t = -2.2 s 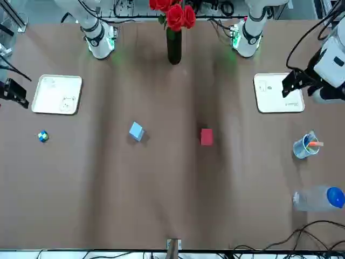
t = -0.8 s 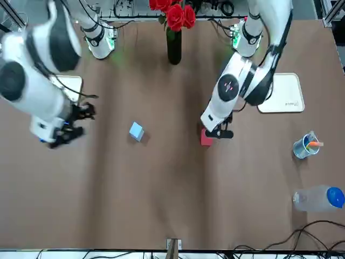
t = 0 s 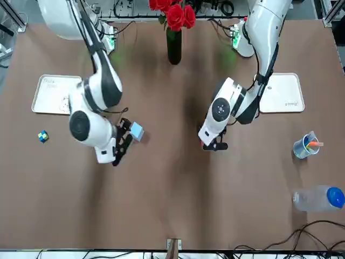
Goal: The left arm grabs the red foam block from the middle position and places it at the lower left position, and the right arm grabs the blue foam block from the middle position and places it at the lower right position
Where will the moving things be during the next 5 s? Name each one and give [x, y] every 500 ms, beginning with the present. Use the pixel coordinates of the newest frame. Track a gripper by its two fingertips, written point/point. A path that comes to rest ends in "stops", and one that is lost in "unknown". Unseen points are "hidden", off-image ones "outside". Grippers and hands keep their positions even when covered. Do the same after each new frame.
red foam block: [206, 137] hidden hidden hidden hidden hidden [272, 116] [291, 102] [292, 96] [289, 95] [288, 94]
blue foam block: [137, 131] hidden hidden hidden hidden hidden hidden hidden [63, 134] [30, 122] [7, 101]
left gripper: [121, 135]/[130, 124] [124, 135]/[134, 124] [127, 134]/[139, 125] [129, 134]/[142, 126] [131, 134]/[143, 128] [131, 134]/[142, 128] [129, 134]/[140, 128] [103, 136]/[113, 127] [61, 140]/[68, 130] [30, 128]/[35, 120] [6, 106]/[10, 100]
right gripper: [201, 132]/[211, 140] [200, 132]/[212, 140] [200, 133]/[212, 141] [200, 133]/[212, 141] [206, 131]/[216, 138] [229, 124]/[235, 132] [267, 114]/[266, 124] [285, 102]/[287, 110] [286, 95]/[289, 102] [285, 94]/[289, 99] [291, 92]/[293, 97]

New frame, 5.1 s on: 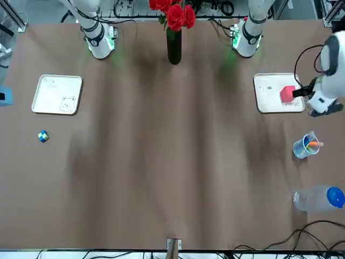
blue foam block: [3, 97] [17, 99] [21, 96] [24, 96] [31, 100] [42, 99] [47, 97] [51, 95] stops
left gripper: [2, 101]/[5, 97] [18, 103]/[21, 99] [22, 99]/[25, 95] [25, 100]/[28, 96] [32, 103]/[35, 99] [42, 102]/[45, 98] [46, 100]/[50, 95] [41, 102]/[45, 97] [24, 111]/[27, 106] [7, 120]/[8, 115] [26, 128]/[27, 123]
right gripper: [293, 92]/[294, 97] [298, 106]/[299, 111] [292, 102]/[293, 107] [290, 99]/[292, 104] [294, 98]/[296, 103] [294, 99]/[295, 104] [294, 99]/[295, 105] [295, 99]/[296, 105] stops

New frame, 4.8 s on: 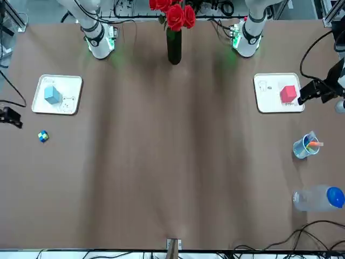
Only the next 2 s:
left gripper: [21, 128]/[22, 124] [31, 125]/[33, 120] [33, 121]/[35, 115] [32, 117]/[34, 111] [31, 113]/[33, 108]
right gripper: [298, 100]/[300, 105] [292, 97]/[294, 102] [289, 95]/[291, 100] stops

